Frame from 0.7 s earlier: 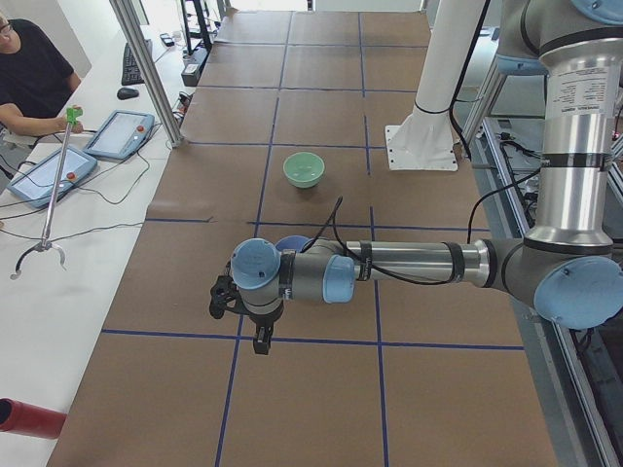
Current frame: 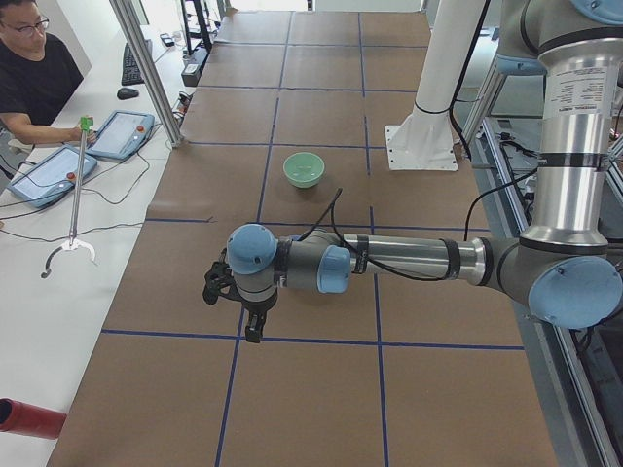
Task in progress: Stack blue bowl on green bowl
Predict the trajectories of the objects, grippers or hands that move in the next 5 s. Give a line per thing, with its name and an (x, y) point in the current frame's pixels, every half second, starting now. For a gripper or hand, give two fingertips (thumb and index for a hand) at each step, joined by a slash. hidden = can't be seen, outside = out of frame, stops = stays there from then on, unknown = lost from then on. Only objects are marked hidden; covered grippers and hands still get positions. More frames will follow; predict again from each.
blue bowl: (295, 257) (295, 259) (295, 261) (297, 257) (300, 248) (303, 239) (302, 213) (300, 181) (298, 152) (300, 155) (301, 159)
robot gripper: (252, 342)/(254, 337) (268, 324)/(270, 318) (284, 306)/(286, 300) (293, 292)/(295, 286) (298, 280)/(300, 276) (302, 269)/(304, 265) (301, 238)/(304, 235) (298, 202)/(302, 200) (296, 168)/(301, 167) (300, 171)/(305, 170) (304, 174)/(309, 172)
human hand: (85, 128)/(94, 134) (83, 129)/(93, 135) (81, 129)/(91, 136) (79, 127)/(90, 135) (79, 123)/(88, 131) (78, 120)/(87, 128) (79, 118)/(87, 128) stops

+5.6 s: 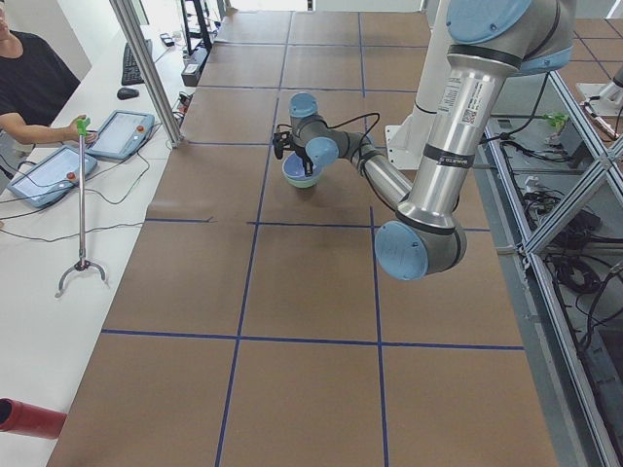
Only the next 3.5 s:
robot gripper: (307, 176)/(311, 174) (306, 178)/(310, 174) (273, 184)/(276, 181) (253, 220)/(256, 217) (249, 280)/(252, 276) (244, 337)/(247, 332) (246, 345)/(249, 339) (248, 351)/(250, 345)

